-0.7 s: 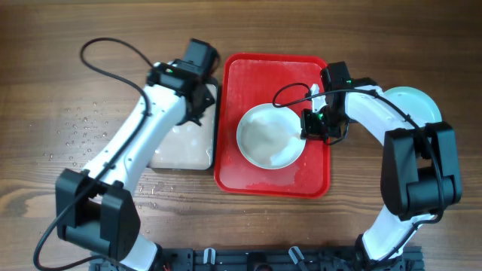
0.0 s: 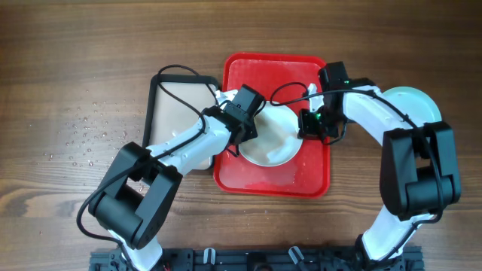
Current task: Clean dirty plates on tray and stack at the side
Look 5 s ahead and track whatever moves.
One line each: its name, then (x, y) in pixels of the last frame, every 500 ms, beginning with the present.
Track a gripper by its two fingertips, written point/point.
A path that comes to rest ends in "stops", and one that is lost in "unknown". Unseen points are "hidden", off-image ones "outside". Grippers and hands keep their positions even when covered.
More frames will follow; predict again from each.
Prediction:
white plate: (270, 135) (273, 136) (276, 122) (276, 113) (280, 109) (286, 107) (413, 108) hidden (407, 118) stops
robot's left gripper: (238, 130)/(238, 130) (193, 116)/(193, 116) (174, 139)/(194, 129) (163, 130)/(196, 113) stops
robot's right gripper: (301, 137)/(301, 137) (303, 135)/(305, 135) (308, 116)/(309, 116) (302, 108)/(302, 108) (301, 107)/(301, 107) (315, 102)/(316, 102) (442, 130)/(443, 132) (307, 114)/(338, 110) (302, 127)/(342, 98) (310, 155)/(347, 137) (310, 155)/(347, 137)

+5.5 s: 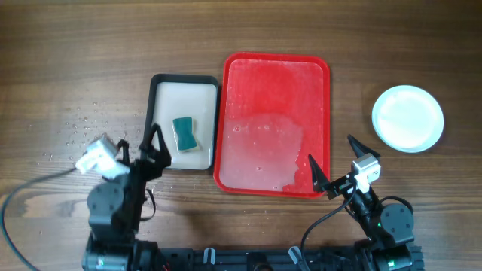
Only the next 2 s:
robot's left gripper: (127, 137)/(157, 124) (127, 147)/(157, 138) stops

